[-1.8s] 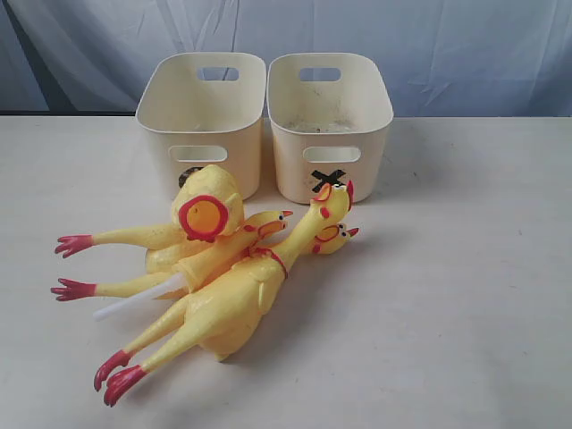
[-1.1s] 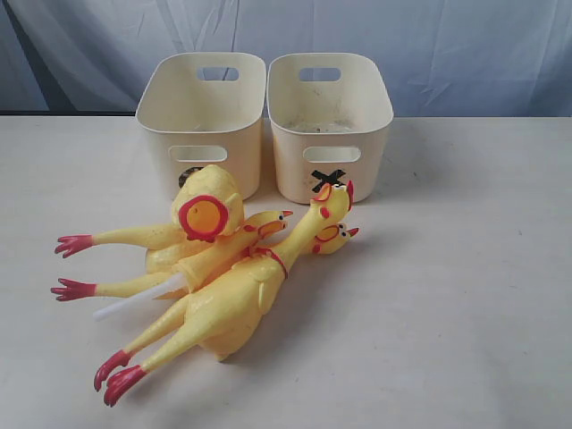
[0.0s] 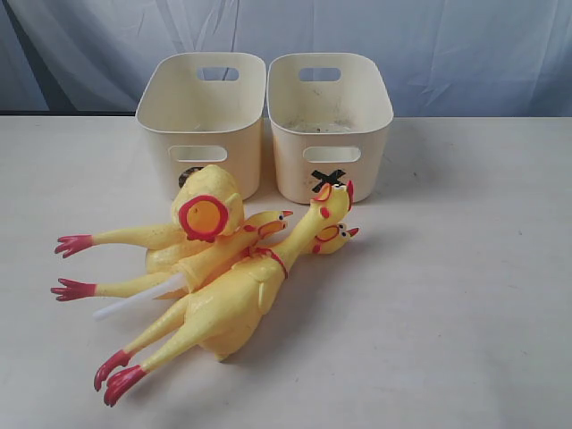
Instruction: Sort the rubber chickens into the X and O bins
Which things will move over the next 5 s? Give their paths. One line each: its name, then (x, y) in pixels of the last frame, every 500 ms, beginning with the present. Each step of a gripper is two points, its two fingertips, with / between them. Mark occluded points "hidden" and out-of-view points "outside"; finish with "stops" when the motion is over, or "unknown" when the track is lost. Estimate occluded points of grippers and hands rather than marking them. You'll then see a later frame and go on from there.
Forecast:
robot's right gripper: outside outside outside outside outside (488, 114)/(488, 114) (282, 216)/(282, 216) (207, 204)/(214, 198) (195, 217)/(230, 185) (200, 215)/(234, 185) (203, 217)/(236, 187)

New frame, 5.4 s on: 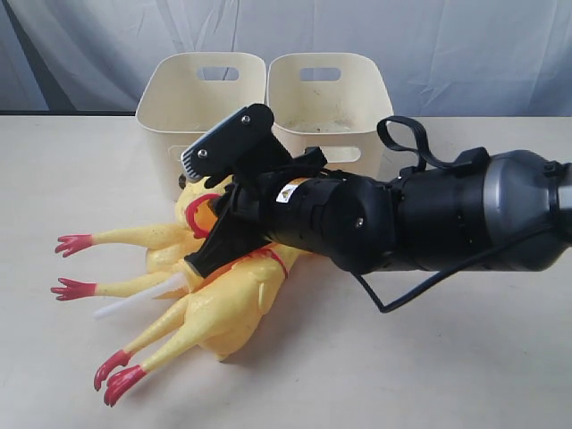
headless rubber chicken body: (210, 202) (210, 200) (209, 198) (183, 182) (186, 108) (220, 2) (344, 30) (317, 45) (318, 76) (338, 119) (321, 134)
robot's right gripper: (211, 207)/(228, 192) (212, 207)/(228, 193) (217, 208)/(222, 203) (208, 177)/(213, 173) (214, 89)/(220, 85) outside (378, 15)/(384, 11) (336, 36)/(341, 33) (343, 44)/(347, 42) (341, 50)/(379, 41) (324, 58)/(367, 46)

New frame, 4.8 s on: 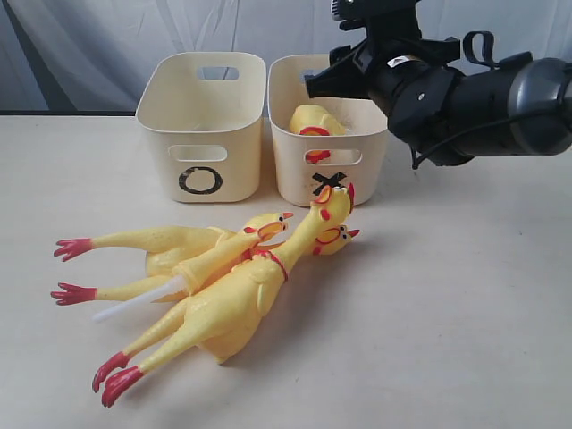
robot's left gripper: outside outside outside outside outside outside outside outside (29, 48)/(42, 48) (156, 79)/(156, 79) (224, 89)/(224, 89)
robot's right gripper: (335, 56)/(380, 44) (294, 67)/(325, 56) (273, 175)/(292, 156) (264, 186)/(288, 176) (264, 189)/(289, 179) (309, 214)/(331, 197) (390, 285)/(415, 266) (462, 295)/(486, 270) (520, 337)/(539, 300) (524, 336)/(545, 299) (527, 361)/(546, 322)

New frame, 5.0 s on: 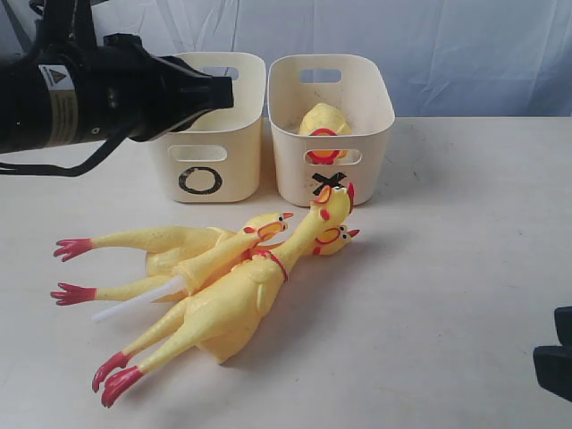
robot's left gripper: (224, 89)/(224, 89) (235, 87)/(235, 87) (266, 84)/(266, 84) (276, 160)/(276, 160) (279, 174)/(312, 191) (303, 231)/(332, 250) (305, 222)/(334, 241) (297, 223)/(325, 242) (296, 225)/(325, 245) (299, 236)/(326, 255) (303, 244)/(316, 254)

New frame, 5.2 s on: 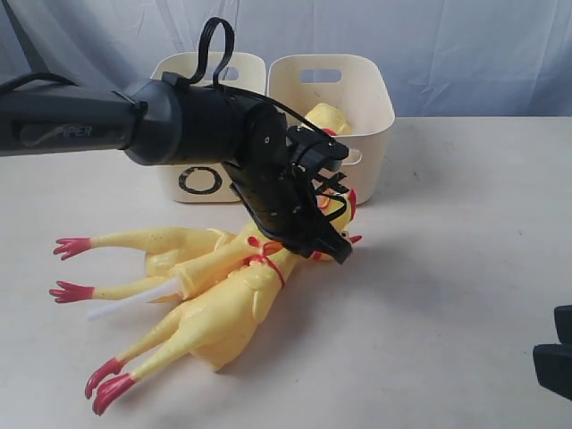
whole rubber chicken: (231, 304) (229, 295) (226, 289) (215, 265) (213, 186) (209, 98) (189, 40) (82, 26) (106, 23) (153, 25) (156, 13)
chicken head with white tube: (213, 262) (237, 292) (264, 340) (274, 364) stops
robot's left gripper: (301, 246)/(314, 255) (301, 228)/(314, 236) (318, 225)/(331, 232) (316, 206)/(329, 213) (310, 91)/(323, 102) outside outside outside outside outside outside

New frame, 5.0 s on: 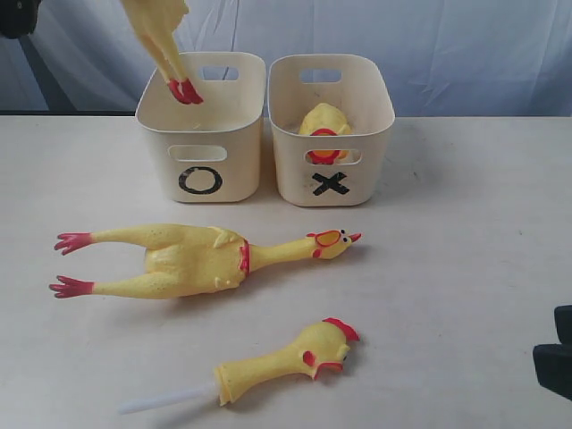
whole rubber chicken: (156, 13) (180, 45) (201, 73) (206, 89) (204, 96) (201, 103) stops
robot's left gripper: outside outside outside (169, 18)/(176, 11) (158, 39)/(184, 17) (150, 12)/outside outside (67, 25)/(67, 25) (165, 114)/(165, 114) (269, 215)/(270, 218) (294, 221)/(305, 266)

